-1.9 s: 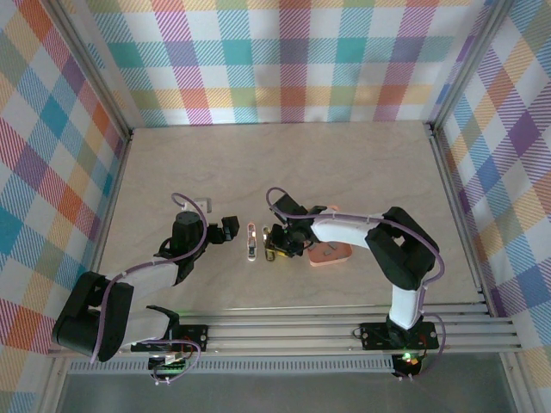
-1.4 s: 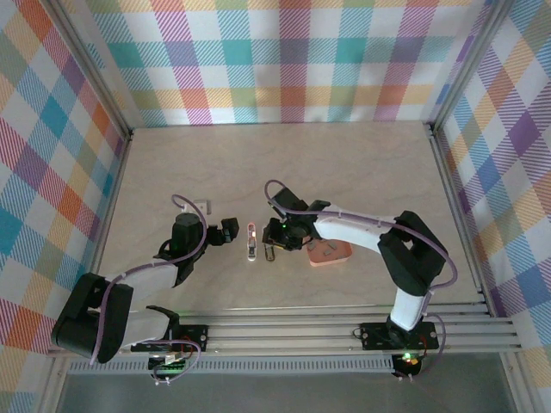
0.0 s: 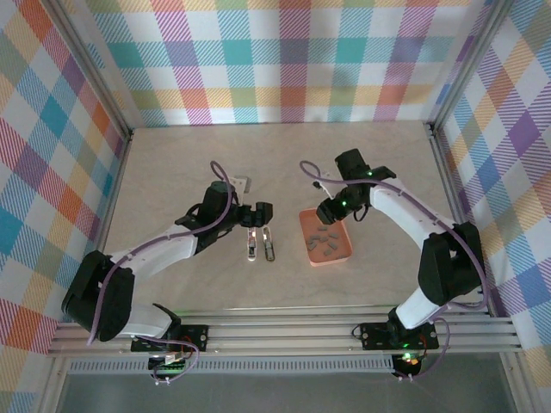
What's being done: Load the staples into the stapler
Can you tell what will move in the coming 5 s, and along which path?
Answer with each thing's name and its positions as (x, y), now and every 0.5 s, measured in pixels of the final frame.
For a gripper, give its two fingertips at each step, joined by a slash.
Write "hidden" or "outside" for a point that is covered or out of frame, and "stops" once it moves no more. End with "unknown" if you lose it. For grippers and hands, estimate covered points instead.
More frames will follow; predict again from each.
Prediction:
robot's left gripper: (244, 204)/(269, 208) (248, 210)/(272, 214) (243, 210)/(269, 212) (241, 211)/(267, 213) (241, 211)/(267, 213) (230, 215)/(257, 216) (212, 226)/(240, 220) (198, 230)/(225, 219) (196, 237)/(222, 226) (191, 243)/(217, 231) (191, 245)/(217, 233)
robot's right gripper: (321, 217)/(330, 210) (322, 229)/(324, 218) (322, 229)/(323, 220) (320, 227)/(320, 220) (319, 224)/(319, 220) (318, 220)/(319, 217) (300, 222)/(302, 219) (285, 231)/(288, 230) (264, 240)/(267, 240) (250, 244)/(253, 244) (248, 245)/(251, 245)

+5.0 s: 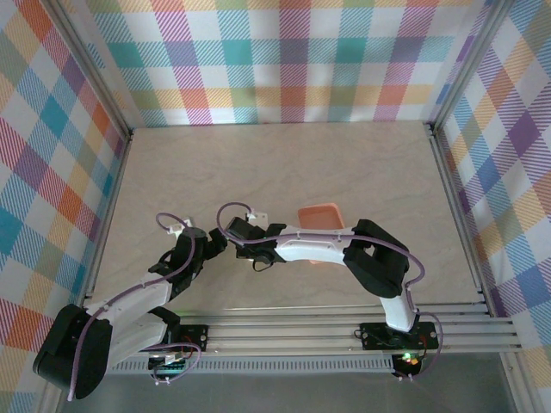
robot's left gripper: (191, 245)/(217, 233) (191, 245)/(217, 233) (191, 245)/(217, 233) (191, 245)/(217, 233) (191, 245)/(217, 233) (191, 245)/(217, 233) (201, 243)/(226, 234) (225, 243)/(243, 238) (236, 253)/(251, 250) (242, 249)/(254, 247) (242, 248)/(253, 246)
robot's right gripper: (248, 245)/(250, 245) (250, 246)/(253, 246) (251, 246)/(253, 246) (252, 245)/(254, 245) (253, 245)/(254, 245) (252, 245)/(256, 246) (256, 238)/(262, 238) (292, 237)/(297, 237) (290, 236)/(295, 237) (294, 238)/(299, 238) (297, 239)/(302, 238)

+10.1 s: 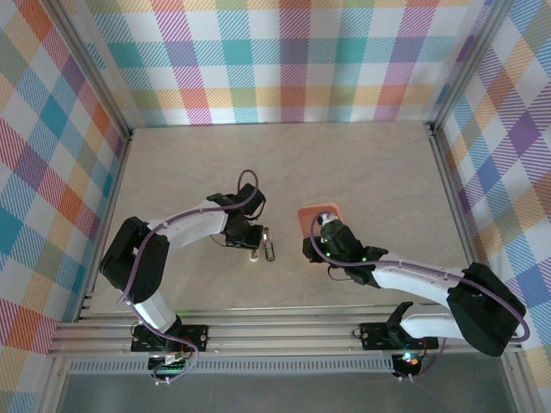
robot's left gripper: (252, 246)/(254, 246) (237, 244)/(239, 245) (204, 247)/(207, 248) (208, 252)/(210, 253) (217, 257)/(218, 259) (227, 264)/(228, 266) (228, 266)/(235, 271) (214, 267)/(225, 268) (220, 267)/(228, 269) stops
robot's right gripper: (305, 243)/(310, 243) (305, 242)/(310, 242) (310, 243)/(315, 242) (317, 243)/(322, 243) (320, 244)/(325, 244) (322, 245)/(327, 245) (322, 246)/(328, 246) stops

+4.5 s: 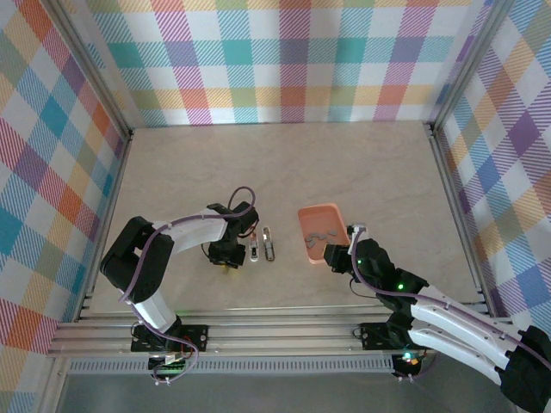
robot's left gripper: (225, 264)/(230, 266) (223, 267)/(228, 268) (225, 266)/(228, 266) (246, 244)/(250, 244) (253, 242)/(256, 242) (252, 242)/(256, 242) (252, 244)/(256, 244) stops
robot's right gripper: (326, 246)/(331, 246) (326, 247)/(331, 247) (326, 247)/(331, 247) (330, 244)/(337, 244) (328, 238)/(336, 238) stops

